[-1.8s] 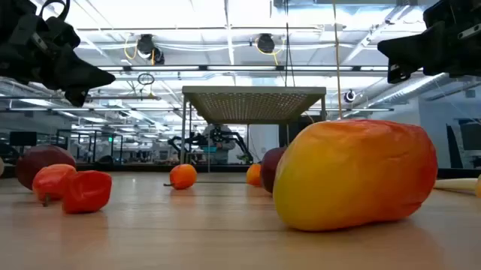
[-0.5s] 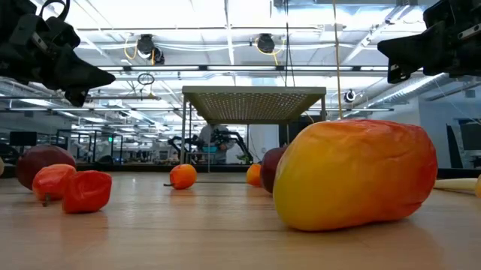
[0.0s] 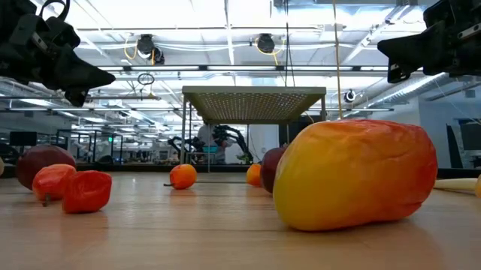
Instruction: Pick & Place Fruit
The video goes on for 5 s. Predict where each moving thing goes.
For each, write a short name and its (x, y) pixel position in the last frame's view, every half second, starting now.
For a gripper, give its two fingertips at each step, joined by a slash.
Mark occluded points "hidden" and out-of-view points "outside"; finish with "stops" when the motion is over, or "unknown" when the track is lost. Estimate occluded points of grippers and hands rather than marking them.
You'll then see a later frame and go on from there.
robot's right gripper: (378, 69)/(378, 69) (378, 69)/(378, 69) (378, 69)/(378, 69) (370, 61)/(370, 61) (371, 50)/(370, 50) (370, 51)/(370, 51) (361, 39)/(361, 39) (355, 32)/(355, 32) (358, 57)/(358, 57) (366, 102)/(366, 102) (374, 126)/(375, 125)

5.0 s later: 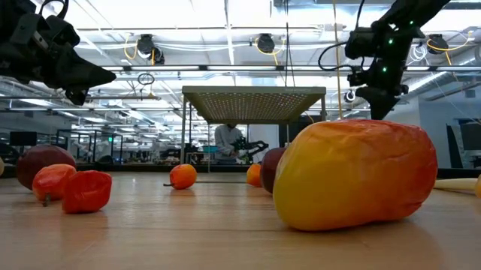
blue colander with dark rim: hidden hidden hidden hidden hidden hidden hidden hidden hidden (332, 103) (326, 84)
robot's right gripper: (374, 126)/(375, 125) (373, 136)/(381, 133) (367, 144)/(379, 140) (365, 154)/(377, 150) (366, 157)/(376, 154) (370, 159)/(377, 157) (374, 158)/(375, 158) (369, 150)/(370, 150) (356, 125)/(357, 125) (354, 94)/(354, 94) (355, 81)/(355, 81)

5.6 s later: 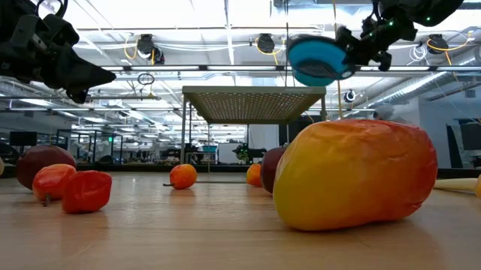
blue colander with dark rim: (319, 61) (313, 40) (307, 20) (312, 6) (320, 0) (320, 0) (320, 0) (320, 0) (320, 0) (319, 0) (311, 0)
robot's right gripper: (342, 62)/(342, 62) (326, 42)/(327, 42) (318, 34)/(318, 34) (317, 24)/(317, 25) (319, 19)/(319, 19) (319, 19)/(319, 20) (319, 20)/(319, 20) (319, 21)/(319, 21) (319, 21)/(319, 21) (319, 21)/(319, 21) (310, 23)/(310, 24)

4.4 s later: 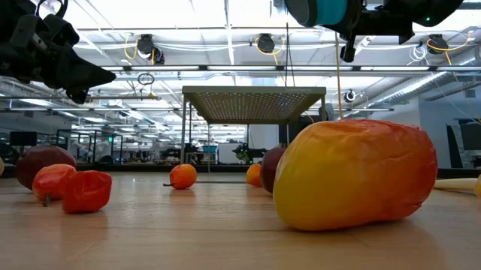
blue colander with dark rim: (320, 0) (313, 0) (295, 11) (278, 23) (267, 31) (261, 41) (259, 55) (259, 64) (256, 70) (254, 73) (252, 77)
robot's right gripper: (319, 21)/(319, 21) (313, 21)/(313, 22) (299, 37)/(299, 37) (291, 49)/(291, 49) (283, 50)/(283, 51) (281, 56)/(281, 56) (282, 66)/(282, 67) (282, 67)/(282, 67) (277, 81)/(277, 81) (278, 85)/(278, 85) (276, 89)/(276, 89)

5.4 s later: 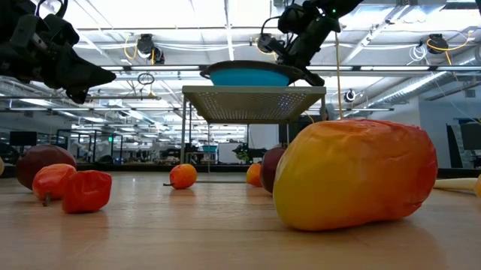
robot's right gripper: (275, 91)/(275, 91) (273, 89)/(273, 90) (274, 90)/(274, 91) (274, 90)/(275, 91) (273, 89)/(276, 92) (270, 88)/(277, 93) (271, 89)/(280, 95) (267, 85)/(274, 91) stops

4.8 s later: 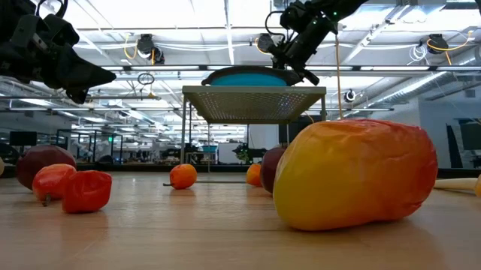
robot's right gripper: (269, 86)/(276, 91) (261, 71)/(267, 76) (263, 44)/(264, 46) (257, 26)/(257, 26) outside outside outside outside outside outside outside

